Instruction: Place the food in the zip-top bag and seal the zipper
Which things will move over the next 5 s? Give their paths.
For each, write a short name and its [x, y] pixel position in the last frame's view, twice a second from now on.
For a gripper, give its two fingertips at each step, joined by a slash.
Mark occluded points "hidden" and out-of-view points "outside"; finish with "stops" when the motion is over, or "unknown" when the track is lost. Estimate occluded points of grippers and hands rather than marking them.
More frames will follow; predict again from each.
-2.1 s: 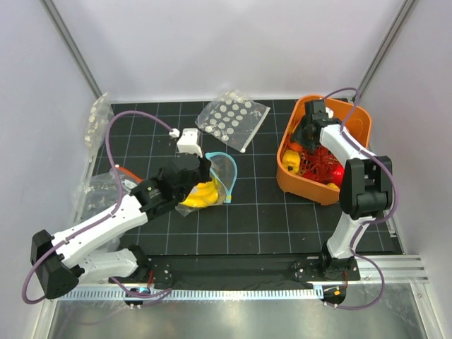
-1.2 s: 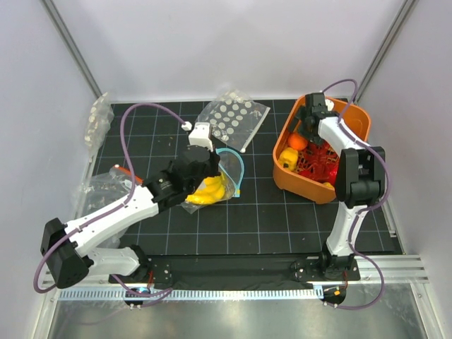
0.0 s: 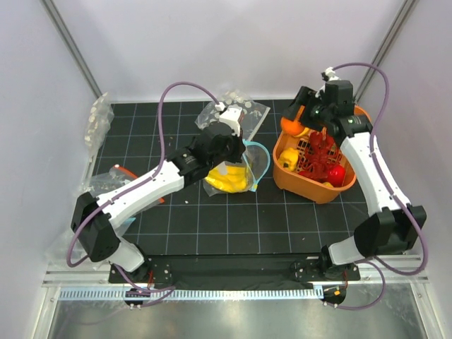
clear zip-top bag with blue zipper: [235, 168] [237, 169] [219, 172] [221, 173] [219, 171] [217, 168] [226, 158] [221, 154] [189, 175] [208, 166] [207, 176]
bunch of yellow bananas: [227, 179] [229, 179] [205, 179] [208, 182] [207, 181] [208, 180] [220, 173] [212, 169] [174, 176] [194, 174] [196, 179]
orange fruit: [292, 125] [251, 154] [240, 173] [242, 174] [239, 168] [234, 164] [237, 152] [231, 154] [193, 184] [223, 173] [219, 190]
robot's left gripper: [244, 147]/[244, 147] [239, 149]/[239, 149] [230, 154]/[230, 154] [229, 153]/[229, 153] [218, 147]/[218, 147] [216, 150]/[216, 150] [198, 151]/[198, 151] [189, 141]/[189, 141] [192, 145]/[192, 145] [199, 147]/[199, 147] [205, 149]/[205, 149]
robot's right gripper: [283, 114]/[301, 121] [240, 147]/[257, 147] [227, 164]/[247, 164] [241, 159]/[255, 159] [245, 162]/[257, 162] [245, 150]/[245, 150] [256, 140]/[256, 140] [251, 140]/[252, 140] [270, 120]/[285, 125] [298, 118]/[315, 132] [303, 117]/[313, 130]

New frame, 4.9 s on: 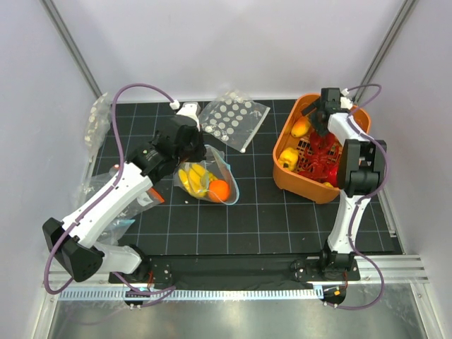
clear zip-top bag with blue zipper: [207, 177] [210, 171] [217, 168] [226, 167] [228, 167] [226, 169] [225, 169] [228, 174] [238, 171] [231, 172] [228, 173]
bunch of yellow bananas: [196, 179] [195, 177] [205, 174] [212, 172] [215, 172] [217, 177] [222, 179] [229, 185] [239, 186] [223, 187] [216, 188]
orange fruit: [218, 191] [224, 182] [231, 180] [238, 180] [241, 180] [245, 168] [249, 157] [250, 157] [258, 159] [250, 168] [246, 174]
yellow-orange mango: [302, 126] [302, 128] [299, 117] [253, 147] [243, 158] [239, 156] [234, 155] [220, 174] [224, 179] [211, 175] [206, 173]
robot's left gripper: [205, 149]/[205, 149] [208, 149]/[208, 149] [215, 144]/[215, 144] [222, 141]/[222, 141] [226, 141]/[226, 141] [229, 144]/[229, 144] [236, 144]/[236, 144] [246, 145]/[246, 145] [240, 147]/[240, 147] [231, 147]/[231, 147] [230, 151]/[230, 151]
robot's right gripper: [304, 116]/[315, 130] [302, 119]/[310, 128] [296, 104]/[306, 111] [244, 140]/[252, 141] [233, 159]/[241, 159] [230, 145]/[240, 147] [227, 135]/[236, 141] [222, 139]/[236, 148] [249, 129]/[261, 135] [286, 129]/[300, 136] [290, 134]/[313, 144]

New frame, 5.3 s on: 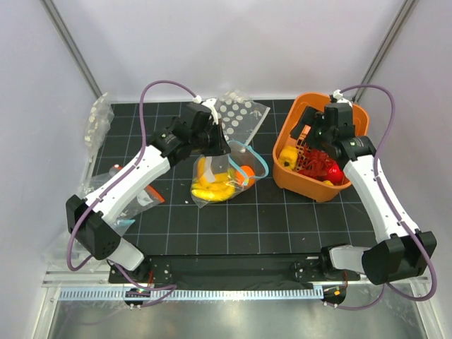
yellow bell pepper: [287, 157] [287, 157] [287, 157] [287, 157] [287, 158] [288, 158] [293, 138] [274, 143] [248, 161] [242, 164] [230, 160]
red toy lobster: [318, 155] [318, 155] [318, 155] [318, 155] [317, 155] [316, 155] [308, 151] [305, 149] stops
robot's right gripper: [293, 132]/[316, 142] [292, 135]/[314, 145] [289, 142]/[312, 151] [288, 147]/[310, 157] [282, 155]/[304, 163] [283, 154]/[298, 160] [292, 133]/[308, 138] [266, 146]/[280, 146] [250, 167]/[260, 165] [240, 168]/[250, 166] [229, 159]/[238, 158]

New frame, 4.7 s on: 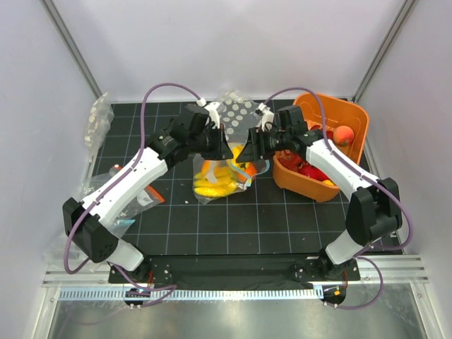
clear zip-top bag with blue zipper: [226, 174] [220, 177] [224, 181] [224, 181] [224, 180] [224, 178] [223, 174] [224, 164] [225, 161] [225, 160] [221, 162]
bunch of yellow bananas: [215, 184] [212, 190] [215, 198] [212, 196] [209, 193] [207, 189] [206, 184] [204, 174] stops
orange fruit: [246, 172] [242, 171] [244, 182] [243, 184] [242, 186] [240, 185] [239, 180] [230, 174] [230, 170] stops
yellow-orange mango: [210, 167] [206, 168] [211, 178] [213, 176] [214, 173] [215, 171] [214, 170] [213, 168] [214, 165] stops
yellow bell pepper: [240, 157] [225, 162] [223, 167] [224, 167] [225, 167] [227, 168] [231, 169] [230, 157] [229, 153] [229, 152] [225, 154]
robot's left gripper: [233, 156]/[233, 156] [236, 157]/[236, 157] [227, 154]/[227, 154] [229, 154]/[229, 154] [229, 154]/[229, 154] [229, 155]/[229, 155] [215, 149]/[232, 149] [181, 154]/[203, 162] [195, 161]/[203, 169] [201, 155]/[209, 164] [209, 156]/[209, 156]
robot's right gripper: [237, 161]/[247, 159] [225, 159]/[236, 158] [240, 153]/[252, 151] [241, 173]/[251, 169] [236, 175]/[242, 172] [231, 177]/[234, 175] [221, 163]/[221, 163] [211, 143]/[211, 143] [210, 136]/[210, 136] stops

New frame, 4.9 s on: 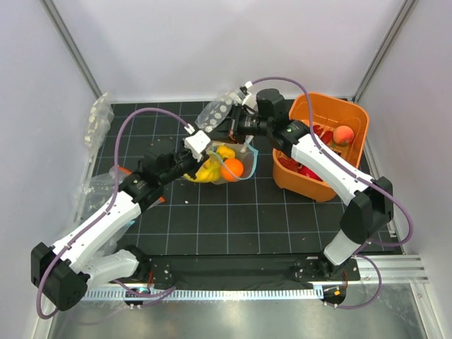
clear zip-top bag with blue zipper: [221, 162] [220, 166] [219, 171] [217, 175] [216, 180] [217, 181] [218, 183] [219, 185] [223, 188] [221, 186] [218, 182]
bunch of yellow bananas: [203, 171] [204, 175] [204, 178] [204, 182] [205, 186] [206, 187] [207, 189] [208, 192] [209, 194] [207, 191] [204, 188]
orange fruit: [232, 169] [236, 171] [239, 172] [242, 174] [246, 175] [247, 178] [248, 181] [249, 185] [250, 193] [248, 192] [246, 188]
yellow bell pepper: [225, 153] [226, 160] [226, 168] [227, 175] [227, 182] [229, 185] [230, 187] [230, 191] [231, 197] [229, 196] [226, 193]
robot's left gripper: [209, 156]/[209, 156] [210, 158]/[210, 158] [212, 162]/[212, 162] [216, 164]/[216, 164] [217, 166]/[217, 166] [219, 166]/[219, 166] [220, 168]/[220, 168] [221, 169]/[222, 173] [224, 172]/[224, 172] [223, 169]/[223, 169] [221, 163]/[221, 163]
robot's right gripper: [207, 138]/[207, 138] [214, 135]/[218, 138] [229, 146]/[234, 145] [234, 153]/[238, 146] [228, 158]/[230, 147] [224, 167]/[225, 157] [224, 168]/[224, 165] [224, 167]/[224, 166] [224, 167]/[224, 166] [227, 167]/[227, 166] [227, 165]/[227, 164]

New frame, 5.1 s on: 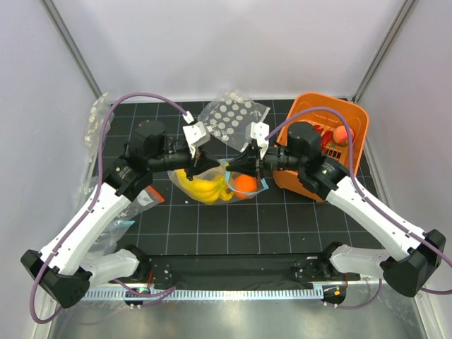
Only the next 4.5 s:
clear zip-top bag with blue zipper: [217, 182] [219, 189] [220, 191] [218, 191] [214, 194] [214, 196] [215, 196] [215, 196] [216, 195] [217, 187]
bunch of yellow bananas: [202, 187] [205, 195] [206, 197] [205, 197] [201, 201] [202, 203] [203, 203] [203, 203] [203, 202] [203, 194]
orange fruit: [245, 186] [247, 194] [248, 196] [247, 192] [243, 196] [244, 198] [245, 198] [245, 198] [245, 196] [248, 184]
yellow bell pepper: [225, 192] [229, 200] [230, 202] [230, 201] [226, 204] [227, 206] [227, 206] [227, 206] [228, 205] [231, 195]
robot's left gripper: [220, 162]/[220, 162] [220, 159]/[222, 166] [221, 166]/[222, 169] [221, 166]/[221, 166] [217, 149]/[217, 149] [215, 146]/[221, 159] [218, 163]/[222, 174] [222, 169]/[224, 177] [222, 172]/[222, 172] [216, 159]/[216, 159]
robot's right gripper: [227, 166]/[228, 165] [224, 168]/[224, 167] [224, 169]/[224, 168] [224, 169]/[224, 168] [225, 173]/[226, 172] [226, 176]/[227, 175] [226, 175]/[226, 174] [226, 175]/[226, 174] [226, 174]/[226, 173] [227, 170]/[227, 169]

